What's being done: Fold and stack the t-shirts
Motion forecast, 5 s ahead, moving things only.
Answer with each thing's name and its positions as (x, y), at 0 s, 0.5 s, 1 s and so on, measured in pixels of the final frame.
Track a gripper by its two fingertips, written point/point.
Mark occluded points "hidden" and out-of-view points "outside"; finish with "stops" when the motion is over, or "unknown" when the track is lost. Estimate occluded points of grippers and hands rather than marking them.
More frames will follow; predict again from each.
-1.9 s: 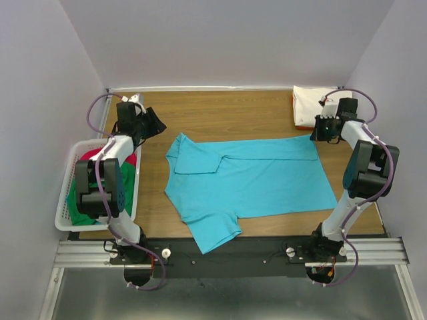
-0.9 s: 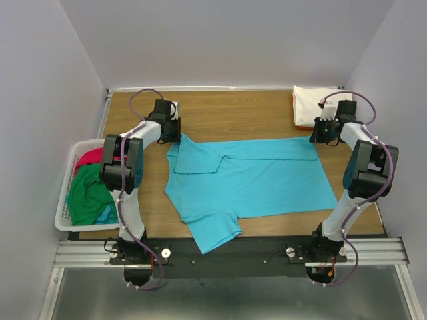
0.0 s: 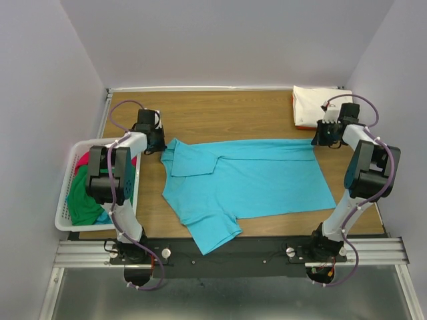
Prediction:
robot's left gripper: (164, 149)/(164, 149) (164, 134)/(169, 133) (180, 140)/(185, 140) (176, 138)/(181, 137) (179, 140)/(179, 140) (171, 147)/(171, 147) (175, 158)/(175, 158) (169, 150)/(174, 147) (170, 152)/(176, 148) (172, 151)/(172, 151) (168, 141)/(168, 141)

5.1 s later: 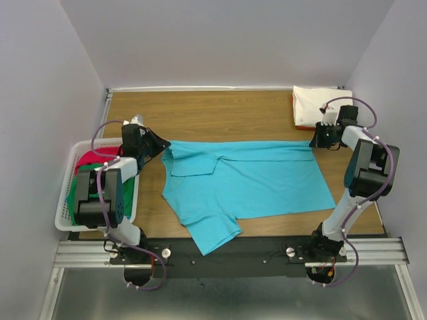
robot's left gripper: (169, 142)/(169, 142) (167, 139)/(168, 139) (165, 137)/(166, 136) (169, 126)/(170, 126) (176, 148)/(176, 148) (174, 150)/(175, 150) (164, 117)/(172, 117) (194, 163)/(200, 165) (210, 171)/(217, 174) (209, 169)/(216, 172) (212, 170)/(214, 171)
robot's right gripper: (310, 145)/(310, 145) (310, 145)/(310, 145) (310, 145)/(310, 145) (310, 145)/(310, 145) (311, 145)/(311, 145) (312, 144)/(312, 144) (313, 136)/(320, 136) (301, 143)/(306, 142) (299, 145)/(304, 144) stops

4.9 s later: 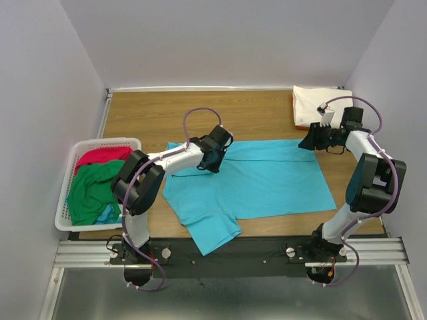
robot's left gripper: (211, 169)/(215, 170) (214, 168)/(214, 168) (223, 161)/(223, 161) (222, 162)/(228, 166) (191, 172)/(201, 173) (186, 174)/(192, 175) (186, 176)/(192, 176) (188, 179)/(189, 179) (191, 176)/(191, 176) (196, 183)/(196, 183) (198, 183)/(204, 184)

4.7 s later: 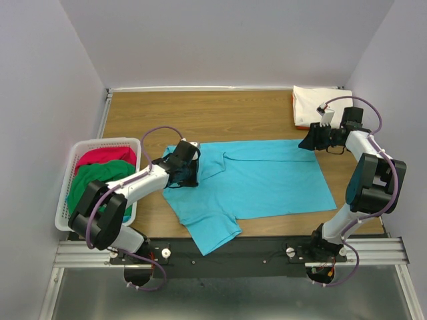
turquoise t-shirt: (242, 185) (242, 185) (242, 185) (241, 184) (246, 175) (265, 157) (264, 157) (264, 157) (259, 153) (254, 151) (254, 151)
robot's left gripper: (197, 184)/(197, 184) (199, 174)/(210, 176) (176, 156)/(186, 153) (175, 152)/(184, 149) (174, 147)/(183, 144) (177, 137)/(185, 135) (174, 127)/(183, 126) (197, 156)/(203, 156) (187, 147)/(193, 146) (177, 136)/(186, 136) (214, 147)/(225, 157)
robot's right gripper: (299, 146)/(304, 145) (299, 146)/(304, 145) (304, 143)/(312, 142) (306, 144)/(310, 143) (313, 122)/(313, 122) (317, 98)/(317, 98) (316, 103)/(330, 101) (298, 141)/(309, 136) (297, 145)/(308, 140) (296, 161)/(305, 153) (295, 185)/(297, 171)

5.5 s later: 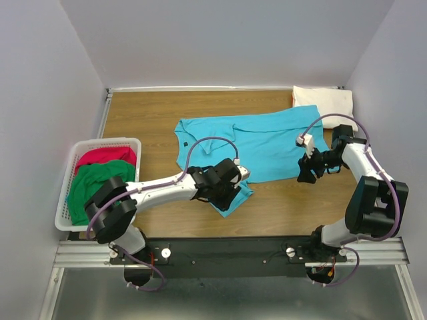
turquoise t-shirt: (254, 151) (254, 151) (254, 151) (254, 151) (254, 151) (254, 150) (254, 145) (254, 138) stops
robot's left gripper: (223, 204)/(228, 209) (223, 211)/(228, 215) (224, 211)/(224, 211) (226, 209)/(226, 209) (227, 207)/(227, 207) (223, 193)/(223, 193) (217, 165)/(217, 165) (213, 138)/(213, 138) (211, 126)/(211, 126) (209, 120)/(209, 120) (210, 117)/(210, 117)
robot's right gripper: (297, 180)/(302, 170) (298, 178)/(305, 170) (314, 172)/(321, 164) (336, 170)/(339, 163) (337, 171)/(338, 167) (336, 168)/(336, 168) (335, 149)/(335, 149) (332, 142)/(332, 142) (330, 139)/(330, 139) (327, 139)/(327, 139) (326, 134)/(330, 133)

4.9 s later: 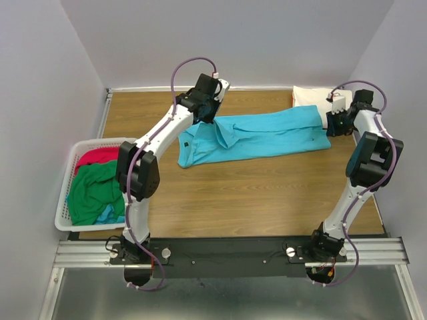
robot's left gripper: (209, 118)/(209, 118) (210, 115)/(210, 115) (207, 116)/(207, 116) (180, 108)/(193, 111) (156, 134)/(168, 135) (158, 137)/(170, 138) (158, 137)/(171, 138) (168, 138)/(179, 141) (187, 162)/(196, 163) (187, 166)/(196, 161) (192, 166)/(200, 160)
robot's right gripper: (326, 135)/(329, 134) (324, 134)/(330, 132) (306, 143)/(312, 139) (251, 147)/(255, 139) (222, 147)/(226, 137) (226, 141)/(226, 141) (237, 131)/(246, 123) (243, 130)/(254, 120) (258, 168)/(264, 154) (274, 168)/(282, 157) (274, 168)/(281, 157)

